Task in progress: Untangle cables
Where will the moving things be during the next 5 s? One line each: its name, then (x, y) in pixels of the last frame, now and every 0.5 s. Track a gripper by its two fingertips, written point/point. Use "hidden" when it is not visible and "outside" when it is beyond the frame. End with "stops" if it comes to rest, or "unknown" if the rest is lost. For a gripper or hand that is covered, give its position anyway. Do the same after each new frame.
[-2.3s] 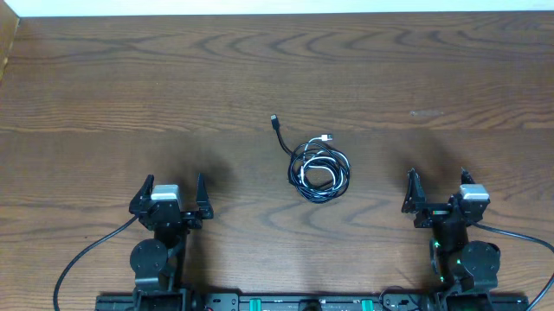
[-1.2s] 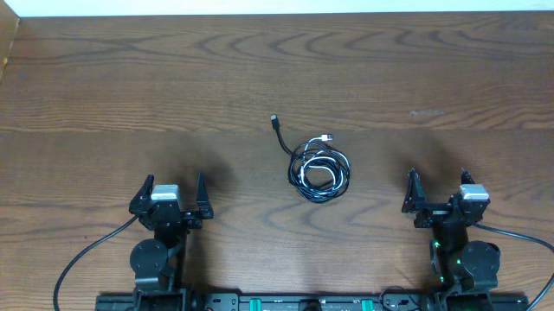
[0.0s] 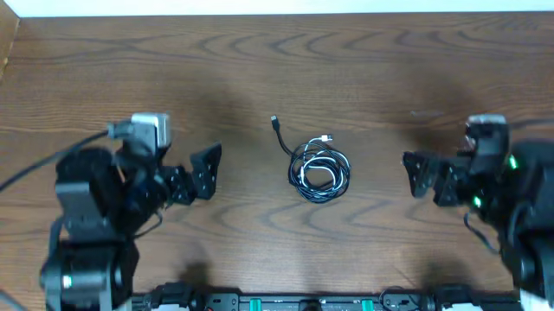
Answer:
white USB cable: (321, 162) (321, 162) (321, 162) (321, 163) (318, 165) (318, 158) (317, 151) (301, 161) (291, 150) (291, 147) (280, 132)
black cable: (316, 169) (316, 169) (316, 169) (315, 169) (312, 169) (315, 158) (321, 145) (313, 144) (304, 138) (303, 135) (288, 111)
black cable: (319, 172) (319, 172) (319, 172) (318, 172) (315, 171) (317, 161) (323, 147) (315, 146) (305, 139) (305, 136) (289, 112)
robot's left gripper: (171, 139)/(220, 147) (229, 157)/(267, 168) (273, 127)/(308, 152) (281, 131)/(307, 157) (286, 135)/(306, 161) (296, 147)/(297, 148) (298, 105)/(299, 106) (302, 108)/(304, 109) (302, 108)/(304, 109) (293, 102)/(294, 103) (271, 80)/(272, 81)
robot's right gripper: (405, 155)/(453, 154) (383, 159)/(427, 157) (392, 162)/(439, 160) (389, 163)/(436, 157) (388, 165)/(434, 159) (387, 166)/(433, 159) (384, 166)/(430, 159) (342, 163)/(380, 138) (333, 142)/(371, 115) (344, 129)/(393, 114) (329, 136)/(375, 121)

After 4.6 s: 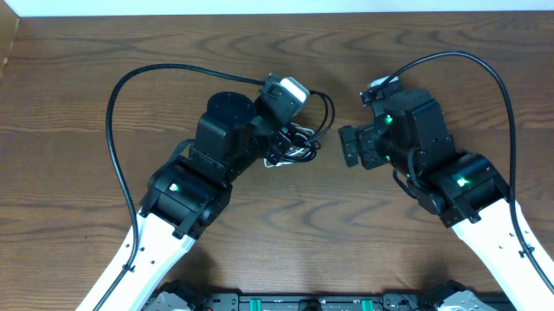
white USB cable: (290, 147) (277, 128) (273, 131) (283, 145) (318, 156) (336, 155) (368, 143) (394, 146) (393, 149) (395, 151) (397, 153)
black cable: (303, 135) (284, 105) (280, 107) (293, 129) (323, 142) (336, 137) (372, 122) (404, 120) (405, 122) stops
black cable: (305, 136) (286, 106) (282, 108) (295, 130) (325, 143) (338, 139) (374, 123) (404, 121) (406, 123) stops
robot's left gripper: (293, 102)/(294, 103) (260, 72)/(262, 73) (251, 66)/(252, 66) (296, 97)/(297, 98) (321, 106)/(322, 107) (315, 107)/(321, 112) (285, 100)/(314, 123) (297, 120)/(321, 145) (345, 128)/(363, 167) (379, 133)/(389, 179) (381, 138)/(383, 184)
robot's right gripper: (340, 132)/(388, 117) (324, 131)/(369, 117) (315, 116)/(361, 115) (315, 119)/(360, 118) (330, 120)/(355, 118) (356, 120)/(356, 120) (395, 103)/(395, 103) (421, 98)/(421, 98) (418, 98)/(418, 98) stops

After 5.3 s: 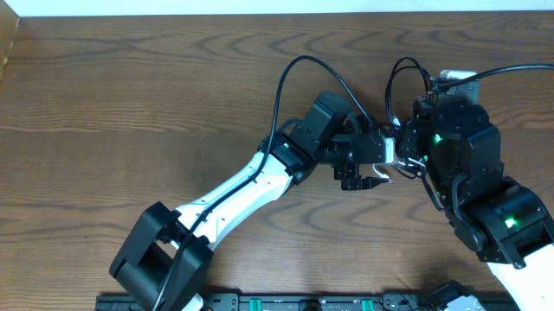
white USB cable: (399, 155) (394, 164) (363, 158) (287, 128) (222, 104) (183, 85) (229, 95) (325, 116) (378, 128) (398, 138) (402, 145)
black cable: (407, 125) (403, 124) (387, 123) (358, 108) (318, 114) (295, 122) (309, 140) (355, 166) (378, 187) (389, 202) (394, 207)
black cable: (408, 127) (404, 126) (389, 124) (365, 110) (334, 112) (322, 115) (337, 131) (371, 157) (391, 160) (398, 161) (399, 162)
robot's left gripper: (388, 135)/(388, 180) (395, 147)/(395, 149) (349, 149)/(349, 151) (263, 98)/(264, 99) (197, 72)/(199, 73) (114, 57)/(116, 58) (179, 53)/(180, 54) (314, 81)/(315, 82) (321, 70)/(340, 110) (291, 75)/(312, 100) (276, 113)/(297, 129)
robot's right gripper: (418, 104)/(418, 104) (417, 104)/(417, 104) (441, 103)/(441, 103) (501, 111)/(501, 111) outside outside outside (445, 113)/(480, 112) (379, 136)/(417, 121) (392, 140)/(432, 130) (408, 121)/(454, 123)

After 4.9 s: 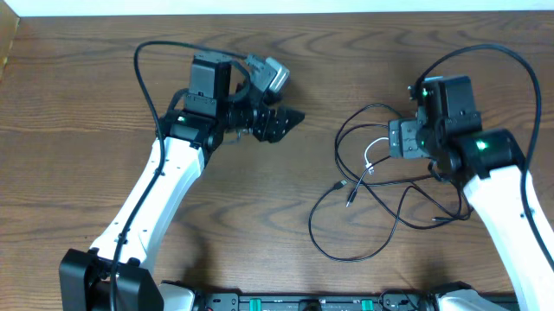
white USB cable: (400, 145) (404, 145) (404, 145) (404, 145) (417, 115) (440, 67) (447, 81) (423, 93) (416, 95) (390, 148) (387, 151)
black cable: (394, 207) (394, 207) (394, 207) (394, 207) (399, 203) (407, 197) (409, 199) (404, 200) (405, 199) (399, 196) (398, 196)
black cable: (399, 162) (399, 162) (399, 162) (399, 162) (406, 155) (420, 143) (429, 147) (404, 166) (409, 154) (396, 155) (396, 155)
robot's left gripper: (281, 100)/(301, 118) (272, 122)/(292, 141) (264, 124)/(285, 143) stops
robot's right gripper: (397, 130)/(442, 127) (419, 119)/(463, 126) (412, 123)/(443, 126) (423, 130)/(427, 131) (415, 114)/(415, 114) outside (478, 25)/(478, 25) (456, 48)/(456, 48) (441, 42)/(444, 41) (425, 53)/(425, 53) (398, 105)/(419, 104)

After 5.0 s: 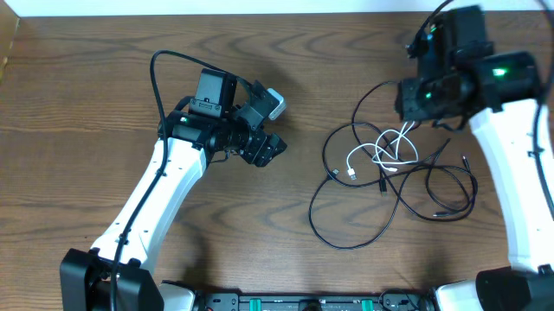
white USB cable: (387, 151) (386, 153) (386, 153) (386, 154) (401, 134) (440, 86) (451, 73) (454, 71) hidden (547, 212) hidden
black cable: (398, 196) (398, 196) (398, 196) (398, 196) (397, 193) (394, 186) (393, 181) stops
robot's right gripper: (395, 107)/(418, 107) (379, 129)/(409, 132) (380, 124)/(408, 128) (384, 130)/(402, 133) (393, 128)/(393, 128) outside outside outside outside outside outside

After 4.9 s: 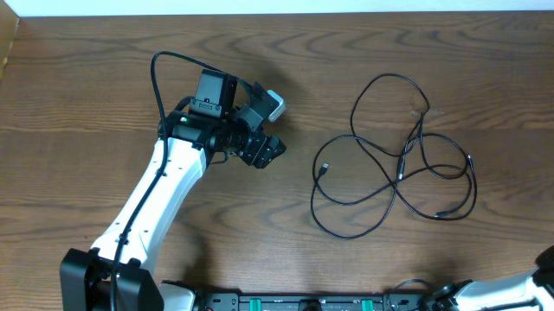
black cable: (391, 179) (391, 179) (391, 179) (391, 179) (391, 179) (391, 179) (391, 179) (391, 179) (391, 179) (396, 157) (405, 121)
black cable: (399, 158) (399, 158) (399, 158) (399, 158) (399, 158) (399, 158) (399, 158) (397, 160) (395, 161) (408, 141) (431, 108)
robot's left gripper: (263, 129)/(283, 149) (263, 129)/(283, 149) (263, 129)/(283, 149) (263, 129)/(284, 148) (256, 124)/(278, 144) (249, 123)/(272, 142) (251, 129)/(272, 147) stops
robot's right gripper: outside outside outside outside outside (458, 75)/(509, 90) (398, 116)/(443, 127) (382, 122)/(426, 133) (391, 140)/(410, 147) (405, 110)/(405, 110) outside

